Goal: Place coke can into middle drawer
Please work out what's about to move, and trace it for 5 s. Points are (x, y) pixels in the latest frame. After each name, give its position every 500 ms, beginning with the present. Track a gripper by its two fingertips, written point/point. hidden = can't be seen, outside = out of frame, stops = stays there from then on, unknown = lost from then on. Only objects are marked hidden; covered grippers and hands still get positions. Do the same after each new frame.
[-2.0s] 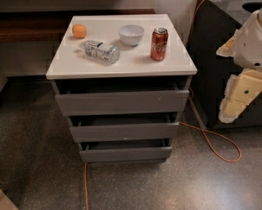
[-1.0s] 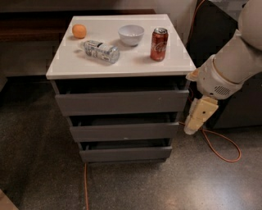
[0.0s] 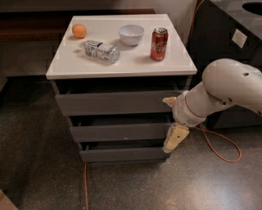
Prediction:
robot gripper: (164, 100)/(166, 151) (160, 104)/(163, 152) (157, 107)/(161, 154) (153, 110)/(157, 154) (149, 113)/(154, 154) (147, 116)/(152, 154) (146, 117)/(150, 152) (145, 117)/(149, 150) (145, 119)/(147, 143) (144, 122)/(145, 133) (145, 125)/(145, 133)

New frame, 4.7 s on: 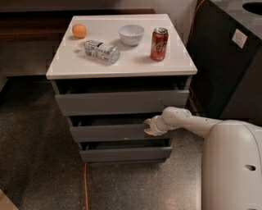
gray drawer: (124, 128) (124, 129) (124, 130) (124, 132) stops
robot gripper: (145, 122)/(145, 130) (145, 125)/(145, 133) (146, 126)/(146, 134) (146, 131)/(146, 138) (146, 135)/(146, 140) (145, 138)/(145, 142) (144, 141)/(145, 143) (143, 136)/(144, 138) (142, 131)/(142, 134) (141, 129)/(141, 132) (140, 129)/(141, 132)

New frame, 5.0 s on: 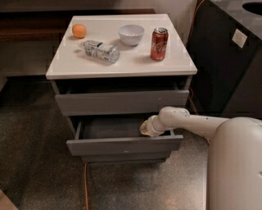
gray drawer: (124, 135) (125, 135) (125, 136) (125, 138) (125, 140) (125, 141) (125, 144) (125, 145) (125, 146) stops
robot gripper: (140, 129)/(141, 132) (140, 131)/(141, 134) (140, 134)/(141, 137) (140, 138)/(141, 140) (138, 141)/(140, 144) (136, 145)/(137, 148) (134, 150)/(136, 153) (133, 153)/(134, 156) (132, 154)/(134, 158) (133, 155)/(134, 159) (134, 158)/(136, 162)

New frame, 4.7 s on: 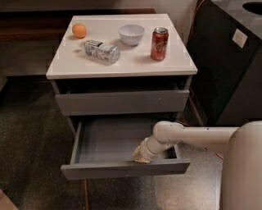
robot gripper: (133, 155)/(135, 160) (135, 159)/(136, 164) (139, 160)/(140, 164) (143, 144)/(144, 155) (149, 125)/(149, 147) (156, 105)/(155, 139) (162, 88)/(160, 130) (164, 78)/(163, 122) (165, 70)/(162, 111) (166, 58)/(161, 96) (173, 48)/(159, 82)

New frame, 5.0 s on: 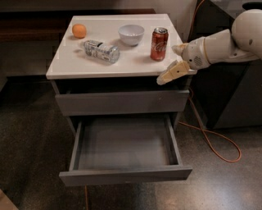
red coke can: (159, 44) (159, 44) (159, 44) (159, 44) (159, 44) (159, 44) (156, 50) (152, 63) (146, 83) (145, 102) (145, 115)
robot gripper: (173, 48)/(159, 82) (177, 42)/(158, 72) (178, 37)/(155, 62) (175, 34)/(151, 55) (165, 32)/(147, 50) (158, 34)/(148, 45) (153, 39)/(146, 51) (148, 51)/(142, 65) (143, 70)/(137, 86) (141, 89)/(136, 106) (141, 103)/(136, 120)

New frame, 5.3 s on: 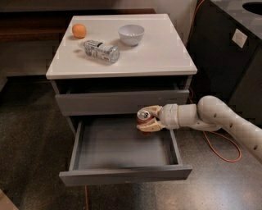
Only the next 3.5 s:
red coke can: (145, 121) (145, 127) (144, 129) (137, 133) (133, 136) (130, 139) (125, 143) (122, 144)
robot gripper: (141, 110)/(137, 127) (141, 117)/(137, 132) (140, 118)/(136, 133) (133, 123)/(130, 138) (129, 125)/(127, 140) (126, 129)/(123, 143) (122, 134)/(119, 148) (119, 135)/(117, 149)

